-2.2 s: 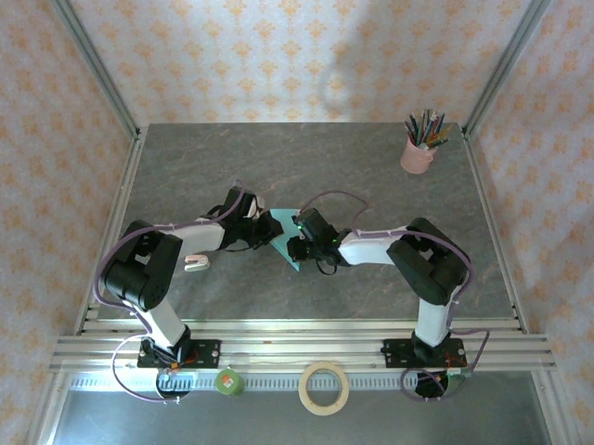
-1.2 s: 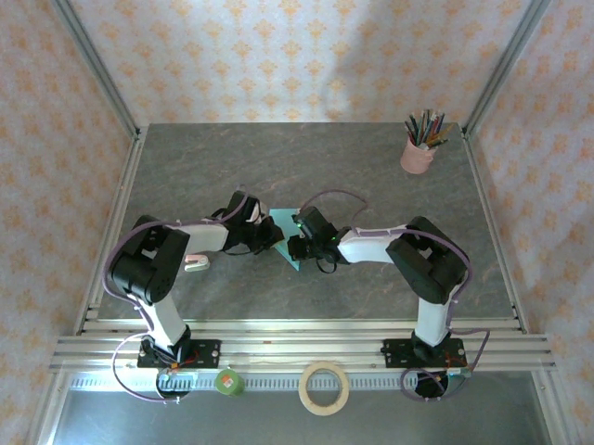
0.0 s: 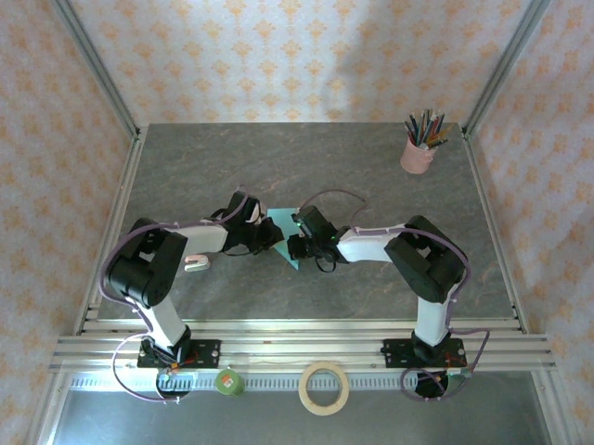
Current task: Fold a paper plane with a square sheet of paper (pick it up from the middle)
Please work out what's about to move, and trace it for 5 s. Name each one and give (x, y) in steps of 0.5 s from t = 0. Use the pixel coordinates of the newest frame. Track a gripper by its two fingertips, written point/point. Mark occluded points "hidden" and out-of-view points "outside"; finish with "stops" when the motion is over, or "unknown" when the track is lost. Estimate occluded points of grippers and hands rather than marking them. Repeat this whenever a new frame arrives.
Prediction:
robot's right gripper: (292, 247)/(293, 247) (292, 247)/(292, 247) (288, 246)/(293, 245) (292, 236)/(299, 235) (286, 255)/(286, 255) (283, 254)/(283, 254) (285, 255)/(285, 255) (291, 262)/(291, 262) (298, 266)/(300, 266) (291, 255)/(292, 255) (294, 257)/(294, 257)

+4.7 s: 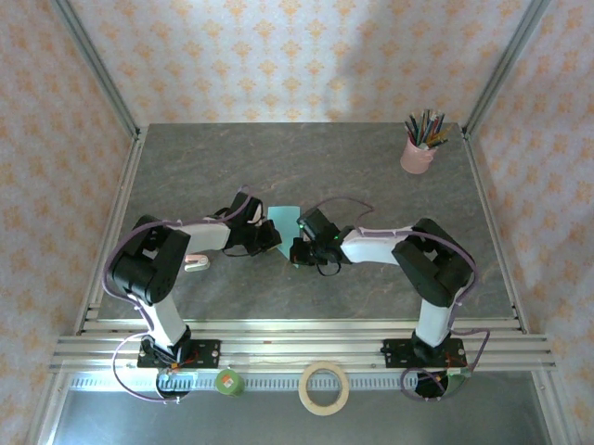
robot's left gripper: (279, 243)/(280, 242) (286, 247)/(286, 247) (283, 248)/(283, 248) (265, 232)/(265, 231) (258, 215)/(260, 214) (246, 216)/(259, 209) (242, 225)/(264, 214) (253, 239)/(270, 229) (265, 246)/(273, 239) (268, 242)/(275, 236) (274, 235)/(280, 229)
robot's right gripper: (293, 257)/(293, 257) (293, 257)/(293, 257) (294, 258)/(294, 258) (295, 258)/(295, 258) (292, 251)/(299, 251) (291, 237)/(299, 240) (287, 237)/(294, 241) stops

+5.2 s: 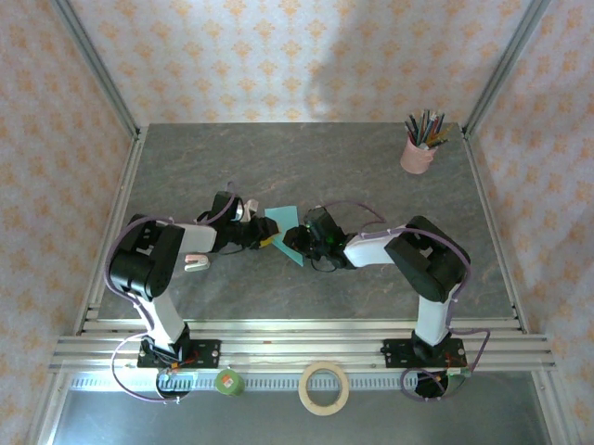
turquoise folded paper: (285, 231) (285, 231) (285, 230) (283, 224) (280, 219) (279, 218) (280, 221) (280, 226) stops
robot's left gripper: (275, 237)/(281, 232) (276, 239)/(281, 235) (276, 237)/(278, 235) (275, 231)/(276, 230) (277, 225)/(278, 224) (278, 225)/(279, 223) (278, 225)/(279, 223) (252, 206)/(260, 196) (252, 226)/(258, 217) (267, 238)/(272, 231) (274, 241)/(279, 235)
robot's right gripper: (286, 240)/(293, 243) (289, 242)/(293, 243) (290, 240)/(294, 242) (297, 223)/(310, 221) (284, 245)/(297, 240) (283, 243)/(295, 238) (287, 244)/(293, 241) (293, 246)/(295, 245) (297, 248)/(297, 248) (293, 250)/(293, 250) (292, 250)/(292, 250)

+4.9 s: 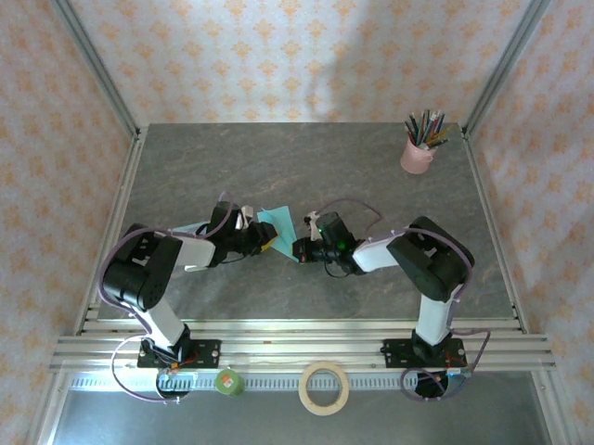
robot's left gripper: (274, 240)/(279, 234) (275, 239)/(281, 232) (276, 231)/(283, 225) (275, 236)/(286, 228) (274, 236)/(288, 230) (273, 234)/(290, 226) (278, 216)/(284, 212) (287, 226)/(289, 224) (291, 230)/(292, 228) stops

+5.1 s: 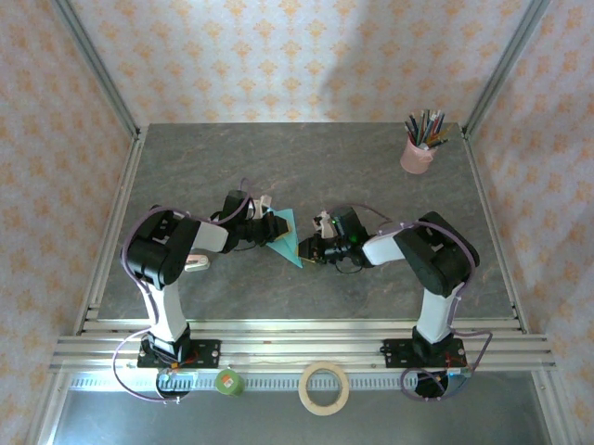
robot's right gripper: (296, 255)/(298, 256) (299, 256)/(299, 256) (299, 255)/(303, 256) (296, 244)/(308, 245) (293, 244)/(304, 244) stops

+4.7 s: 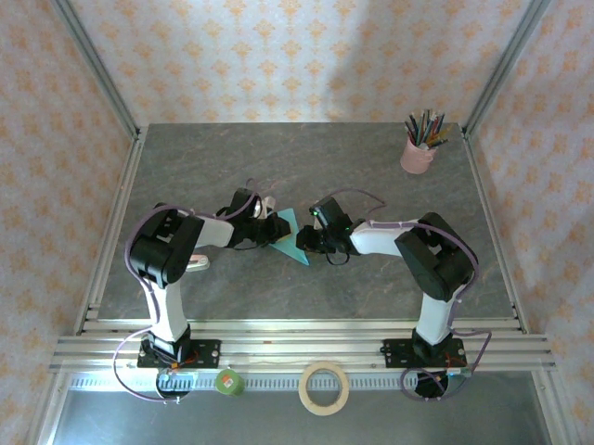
robot's right gripper: (298, 245)/(303, 245) (297, 244)/(304, 245) (297, 248)/(301, 249) (292, 250)/(293, 250) (290, 245)/(292, 245) (293, 248)/(294, 248) (300, 256)/(301, 256) (305, 264)/(305, 264) (309, 265)/(309, 265) (295, 244)/(295, 244) (298, 249)/(298, 249)

